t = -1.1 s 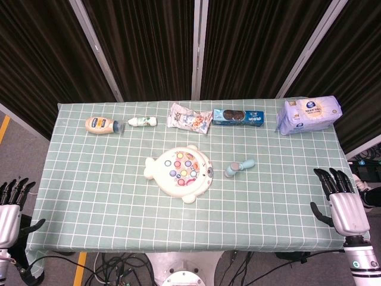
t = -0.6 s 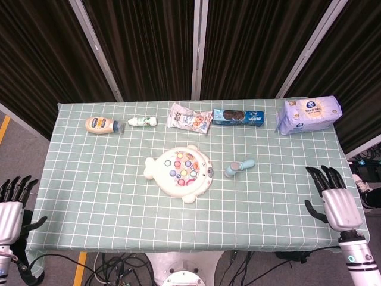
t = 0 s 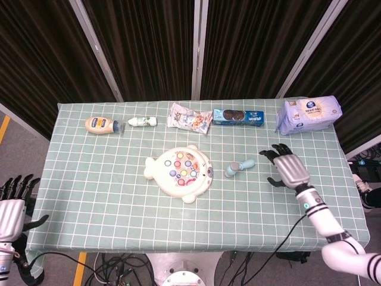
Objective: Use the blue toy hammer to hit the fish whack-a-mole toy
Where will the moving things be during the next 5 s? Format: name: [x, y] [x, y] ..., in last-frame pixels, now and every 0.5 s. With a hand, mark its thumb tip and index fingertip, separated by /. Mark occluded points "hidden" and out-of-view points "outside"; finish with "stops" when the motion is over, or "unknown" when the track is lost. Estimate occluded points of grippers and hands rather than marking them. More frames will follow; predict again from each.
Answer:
blue toy hammer: [239, 167] [238, 167] [237, 168] [238, 169] [238, 170] [238, 169] [227, 167] [209, 167] [199, 163] [196, 159] [190, 155]
right robot hand: [268, 179]/[260, 153] [242, 172]/[236, 156] [236, 172]/[232, 159] [238, 173]/[235, 162] [238, 173]/[236, 163] [238, 172]/[238, 164] [228, 170]/[228, 161] [211, 169]/[207, 160] [201, 166]/[196, 157] [198, 162]/[193, 153] [192, 159]/[187, 150]

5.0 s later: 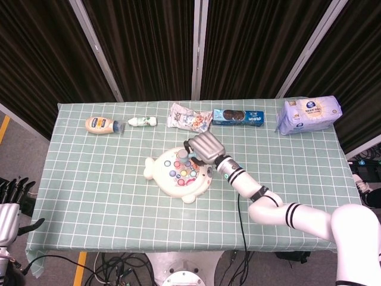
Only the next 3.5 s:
blue toy hammer: [190, 155] [183, 160] [205, 151] [235, 161] [236, 167] stops
left robot hand: [44, 219]/[35, 182] [43, 221]/[33, 184] [43, 221]/[34, 184] [47, 219]/[39, 182] [47, 220]/[38, 182] [48, 219]/[39, 182] [48, 216]/[40, 179] [49, 213]/[41, 176]
right robot hand: [192, 159]/[187, 150] [185, 162]/[179, 153] [207, 155]/[203, 146] [236, 165]/[234, 155] [236, 171]/[234, 159] [238, 173]/[232, 159] [271, 181]/[269, 158] [304, 188]/[306, 158]

